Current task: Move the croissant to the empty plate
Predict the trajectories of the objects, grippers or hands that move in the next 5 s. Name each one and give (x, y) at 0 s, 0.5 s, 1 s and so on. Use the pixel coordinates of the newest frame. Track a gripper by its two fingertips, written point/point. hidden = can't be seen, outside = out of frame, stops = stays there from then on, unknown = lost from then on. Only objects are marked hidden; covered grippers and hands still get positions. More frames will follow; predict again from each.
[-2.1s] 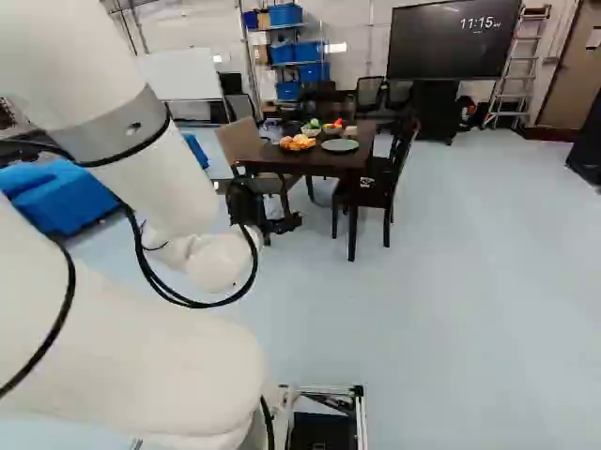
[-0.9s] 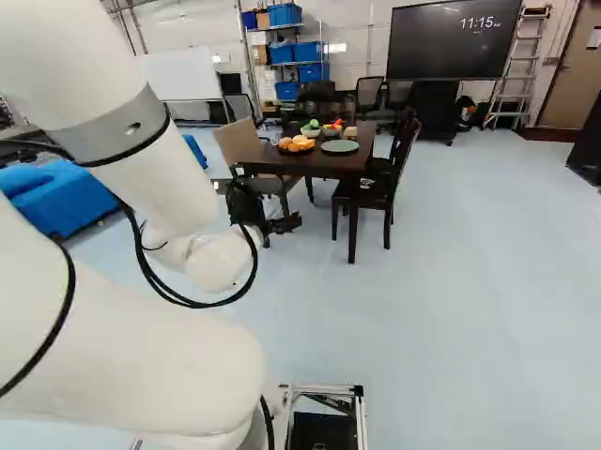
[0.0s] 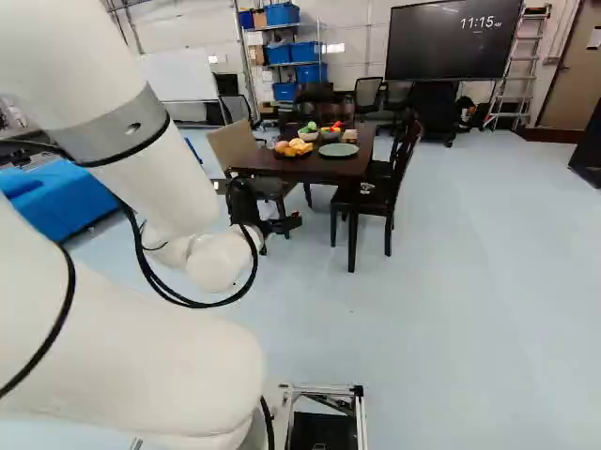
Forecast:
golden brown croissant: (290, 152) (288, 155) (285, 157) (283, 161) (279, 166) (275, 171) (271, 178) (270, 186) (271, 195) (272, 201) (272, 204)

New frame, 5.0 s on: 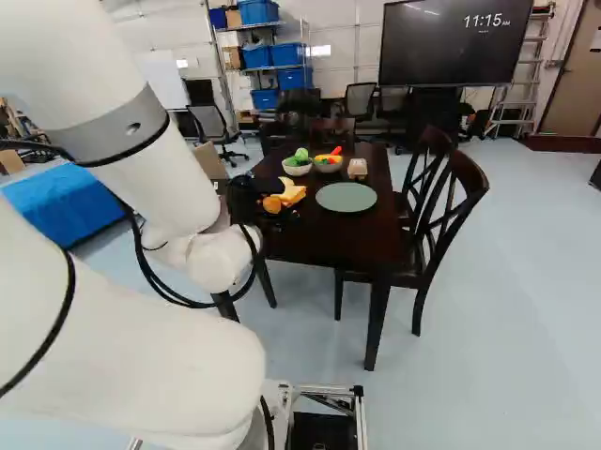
black gripper with orange fingertips: (247, 225)/(296, 218) (247, 224)/(296, 217) (248, 212)/(295, 204) (249, 197)/(294, 190) (251, 186)/(293, 178) (251, 181)/(292, 172) (250, 180)/(291, 171) (249, 181)/(290, 171) (249, 182)/(289, 172) (250, 187)/(290, 176) (252, 192)/(293, 181)

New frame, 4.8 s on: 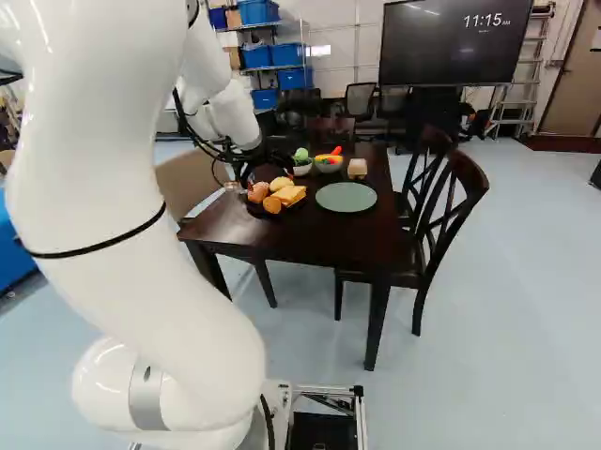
black gripper with orange fingertips: (251, 190)/(291, 179) (254, 195)/(296, 184) (253, 194)/(293, 181) (252, 193)/(291, 180) (251, 194)/(290, 179) (247, 195)/(287, 180) (250, 201)/(288, 186) (253, 206)/(288, 190) stops

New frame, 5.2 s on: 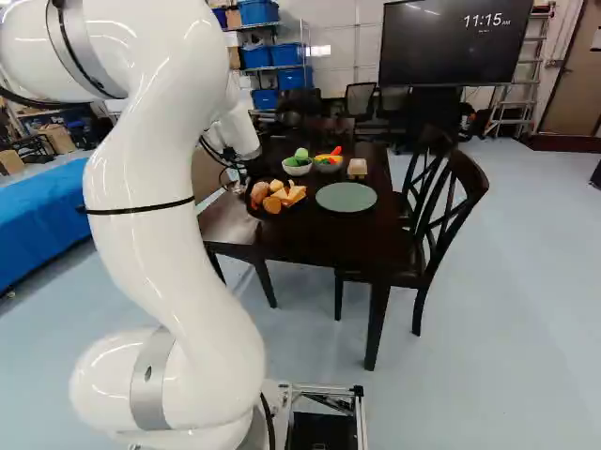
golden brown croissant: (272, 204) (272, 204) (272, 204) (272, 203) (272, 202) (272, 200) (271, 191) (273, 183) (285, 173) (300, 165) (315, 165)
black gripper with orange fingertips: (255, 208)/(288, 194) (259, 208)/(286, 197) (262, 208)/(283, 200) (263, 207)/(282, 199) (263, 205)/(282, 198) (264, 203)/(281, 196) (262, 194)/(280, 188) (263, 185)/(281, 179) (276, 175)/(294, 168) (291, 168)/(310, 161) (305, 168)/(324, 161)

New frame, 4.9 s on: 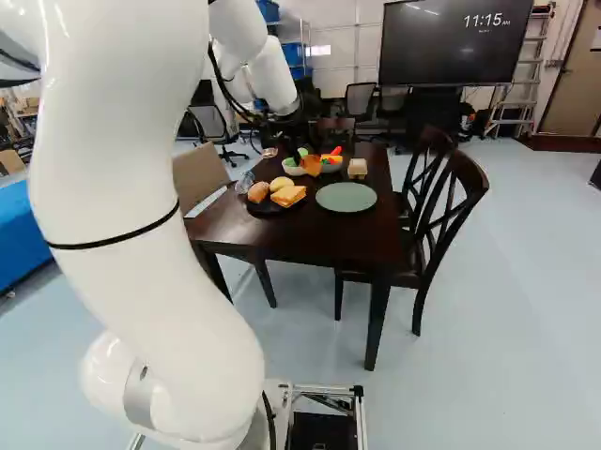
golden brown croissant: (312, 165) (326, 164) (338, 172) (342, 181) (341, 190) (340, 200) stops
black gripper with orange fingertips: (302, 168)/(321, 161) (317, 167)/(336, 161) (329, 174)/(348, 169) (333, 180)/(354, 176) (330, 187)/(356, 182) (328, 194)/(358, 188) (324, 192)/(362, 183) (325, 188)/(367, 181) (325, 190)/(369, 183) (321, 195)/(368, 187) (312, 202)/(361, 192)

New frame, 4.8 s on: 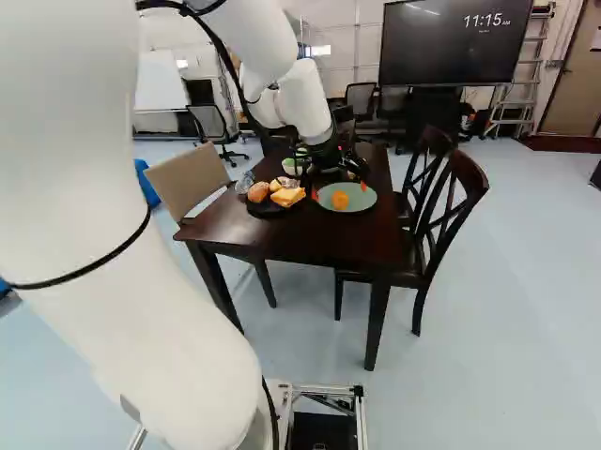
black gripper with orange fingertips: (316, 200)/(364, 190) (306, 206)/(355, 195) (297, 212)/(347, 200) (293, 214)/(343, 201) (288, 215)/(337, 202) (280, 215)/(328, 203) (268, 216)/(316, 206) (258, 216)/(306, 208) (252, 217)/(301, 210) (248, 220)/(297, 214) (247, 223)/(296, 217)

